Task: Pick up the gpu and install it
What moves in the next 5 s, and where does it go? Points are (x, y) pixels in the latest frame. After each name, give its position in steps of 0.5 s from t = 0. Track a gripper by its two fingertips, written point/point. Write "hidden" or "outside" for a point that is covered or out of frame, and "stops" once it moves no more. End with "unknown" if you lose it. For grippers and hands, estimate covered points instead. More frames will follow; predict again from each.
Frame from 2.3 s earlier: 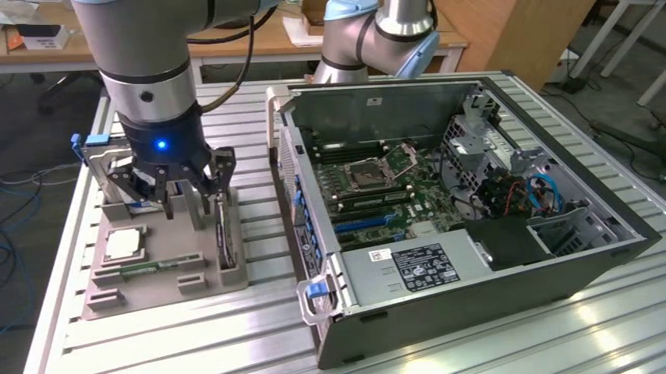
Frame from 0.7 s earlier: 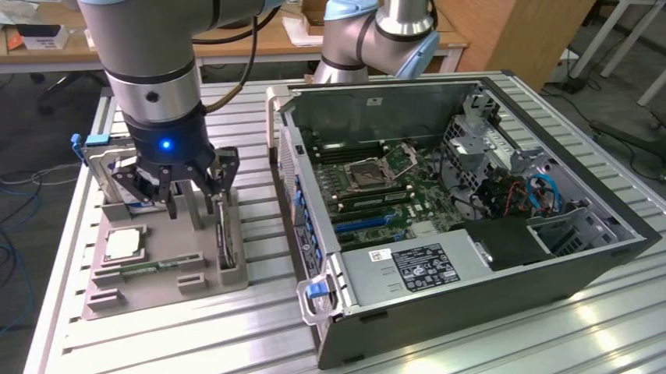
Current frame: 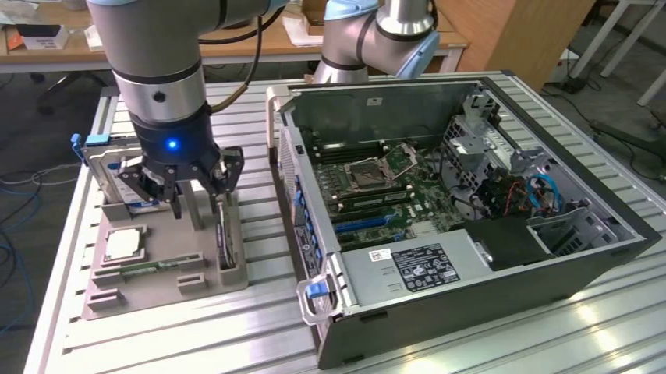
gripper: (213, 212)/(180, 217) (216, 212)/(183, 217) (218, 213)/(185, 217) (219, 213)/(187, 218) (222, 214)/(190, 218) (225, 214)/(193, 219) (227, 215)/(195, 220) (229, 216)/(197, 221) (231, 217)/(200, 222) stops

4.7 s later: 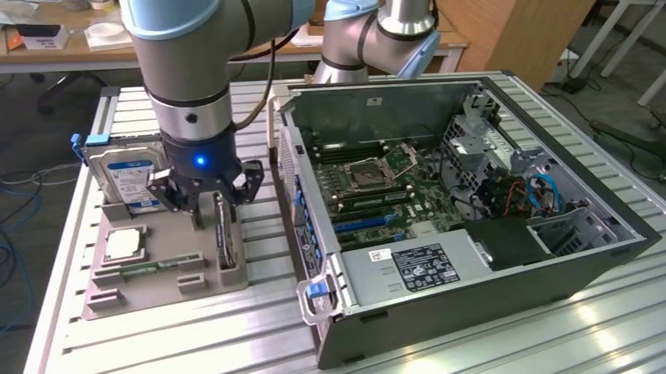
gripper: (232, 221)/(201, 225) (234, 223)/(203, 227) (236, 224)/(205, 228) (236, 226)/(206, 230) (237, 226)/(206, 230) (236, 226)/(207, 230) (234, 227)/(210, 230) stops

